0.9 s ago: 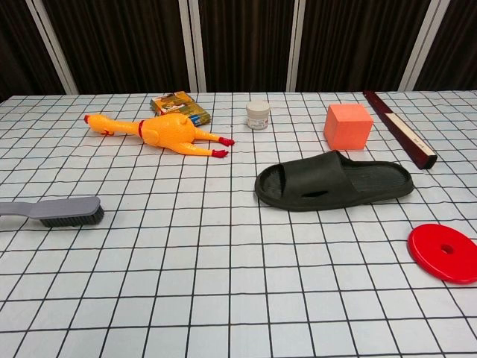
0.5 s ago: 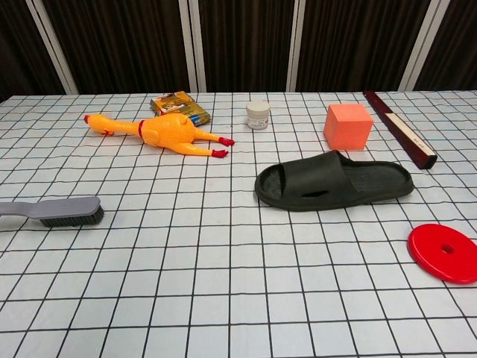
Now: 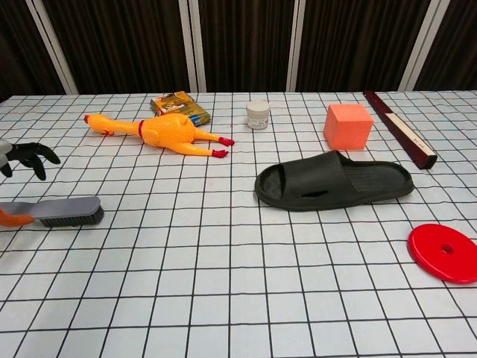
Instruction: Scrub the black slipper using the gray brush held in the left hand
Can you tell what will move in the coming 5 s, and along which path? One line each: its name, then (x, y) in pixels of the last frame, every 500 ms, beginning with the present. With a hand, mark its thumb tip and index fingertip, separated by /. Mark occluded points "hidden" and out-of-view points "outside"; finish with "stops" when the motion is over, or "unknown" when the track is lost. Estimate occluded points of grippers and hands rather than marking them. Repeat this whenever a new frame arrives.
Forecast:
gray brush: (49, 211) (49, 211) (49, 211) (49, 212) (49, 213) (51, 210) (76, 189) (151, 158) (226, 147) (246, 152) (270, 161)
left robot hand: (33, 219)/(59, 162) (66, 222)/(85, 179) (70, 225)/(89, 186) (73, 226)/(91, 189) (75, 224)/(91, 190) (78, 219)/(89, 192) (103, 198)/(111, 173) (178, 168)/(186, 143) (252, 155)/(259, 132) (269, 160)/(275, 138) (292, 171)/(298, 148)
right robot hand: outside outside outside outside outside outside outside outside (429, 193)/(377, 162) (390, 209)/(348, 173) (380, 215)/(343, 174)

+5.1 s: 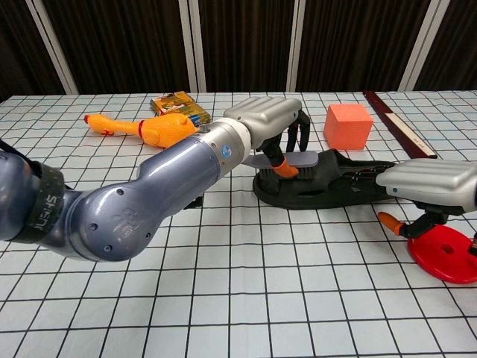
gray brush: (275, 163) (293, 160) (291, 160) (253, 156) (287, 165) (295, 163) (260, 160) (245, 153) (219, 169) (185, 193) (148, 224)
black slipper: (331, 181) (331, 181) (331, 182) (332, 185) (344, 189) (354, 194) (360, 195) (379, 198) (404, 212) (414, 218) (414, 218)
left robot hand: (297, 173)/(303, 150) (314, 169)/(320, 146) (311, 169)/(318, 147) (275, 166)/(283, 145) (307, 175)/(315, 152) (315, 173)/(323, 151) (284, 170)/(291, 147) (269, 162)/(278, 139) (245, 181)/(256, 156) (214, 207)/(227, 181) (175, 240)/(195, 209)
right robot hand: (379, 216)/(342, 175) (377, 218)/(341, 176) (378, 220)/(340, 179) (375, 225)/(342, 183) (380, 223)/(351, 183) (380, 221)/(355, 180) (384, 229)/(356, 179) (418, 255)/(374, 179) (460, 257)/(403, 194) (476, 250)/(417, 195) outside

